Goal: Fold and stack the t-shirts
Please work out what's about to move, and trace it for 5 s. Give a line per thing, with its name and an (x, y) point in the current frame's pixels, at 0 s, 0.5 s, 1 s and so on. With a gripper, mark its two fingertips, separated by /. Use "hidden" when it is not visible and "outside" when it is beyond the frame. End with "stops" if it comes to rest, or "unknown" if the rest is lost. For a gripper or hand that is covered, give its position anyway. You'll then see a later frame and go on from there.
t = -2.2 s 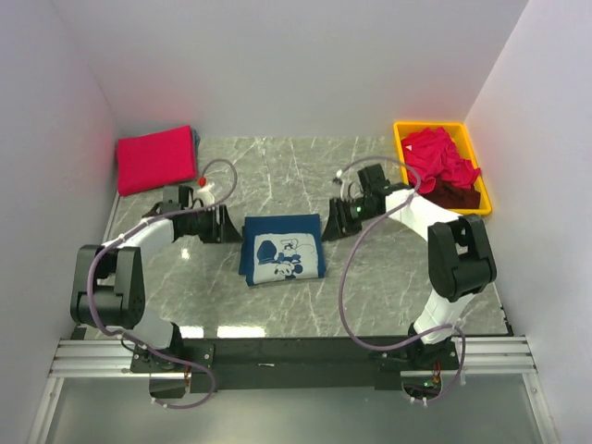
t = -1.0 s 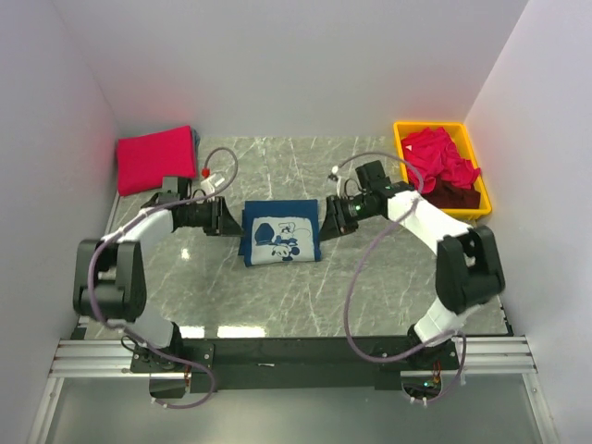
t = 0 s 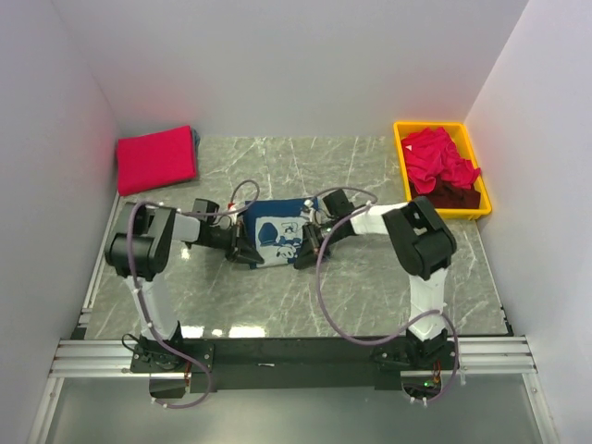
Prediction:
robot's left gripper: (263, 260)/(263, 260) (268, 205)/(268, 205) (262, 205)/(262, 205) (193, 161)/(213, 164) (153, 177)/(176, 170) (163, 210)/(184, 199) (177, 233)/(194, 218) (196, 240)/(210, 224) (231, 239)/(243, 221) (251, 228)/(262, 212) (254, 226)/(259, 218)
robot's right gripper: (294, 266)/(294, 266) (287, 201)/(287, 201) (300, 203)/(300, 203) (296, 173)/(304, 174) (249, 256)/(255, 246) (252, 271)/(256, 263) (256, 263)/(256, 263) (258, 239)/(258, 239) (252, 239)/(252, 239) (247, 237)/(247, 237) (242, 232)/(242, 232)

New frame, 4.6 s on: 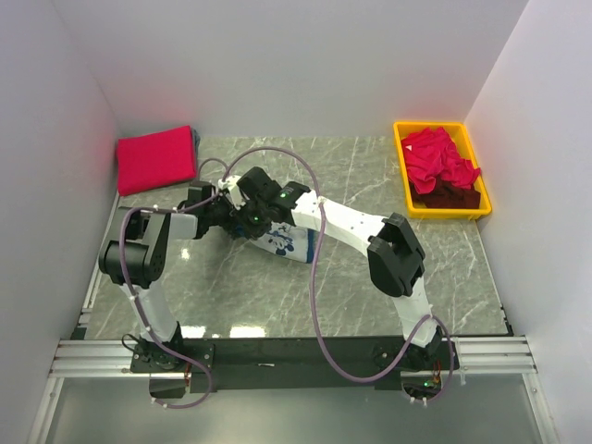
blue cartoon-print t-shirt: (277, 228) (274, 231) (258, 211) (224, 165) (205, 145) (196, 138) (180, 129) (161, 145) (154, 157) (144, 158) (140, 159)
robot's left gripper: (252, 227)/(263, 211) (254, 225)/(256, 223) (240, 204)/(240, 204) (209, 137)/(209, 137) (196, 129)/(196, 129) (189, 120)/(189, 120) (170, 111)/(171, 111) (150, 131)/(151, 131) (124, 130)/(147, 132) (113, 122)/(138, 125) (150, 144)/(174, 148)
robot's right gripper: (246, 236)/(246, 236) (242, 232)/(242, 232) (260, 225)/(280, 214) (281, 218)/(302, 208) (280, 220)/(301, 209) (280, 220)/(301, 210) (279, 222)/(301, 211) (278, 225)/(299, 215) (278, 226)/(299, 216) (280, 226)/(301, 215) (283, 223)/(305, 214)

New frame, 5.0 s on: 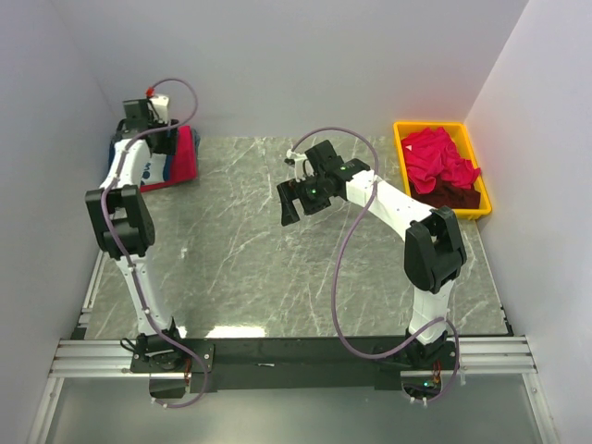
robot's left gripper: (149, 145)/(172, 148) (155, 156)/(177, 162) (150, 152)/(168, 158) (148, 149)/(167, 155) (149, 150)/(172, 157) (150, 150)/(167, 155) (159, 148)/(159, 148) (167, 137)/(167, 137) (165, 141)/(189, 151) (153, 140)/(173, 149) (172, 170)/(185, 180)

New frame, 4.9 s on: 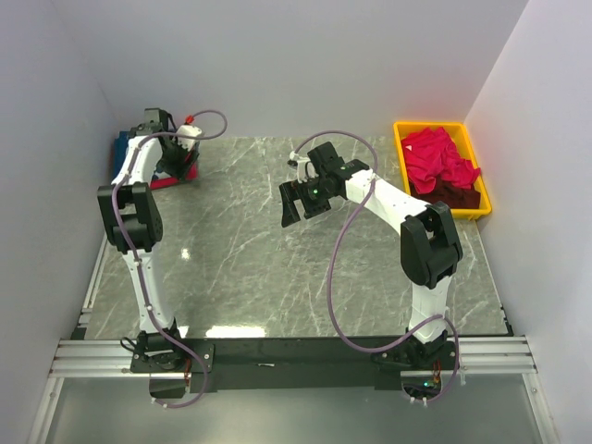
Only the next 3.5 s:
robot's left gripper: (171, 170)/(185, 180) (176, 170)/(176, 170) (174, 173)/(174, 173) (168, 170)/(180, 180) (158, 131)/(164, 133) (177, 147)/(186, 150) (176, 119)/(202, 124) (182, 154)/(209, 157)
robot's right gripper: (283, 225)/(304, 218) (283, 225)/(304, 218) (283, 225)/(304, 218) (284, 226)/(305, 219) (285, 226)/(306, 219) (286, 227)/(307, 220) (308, 204)/(331, 198) (369, 184)/(399, 179)

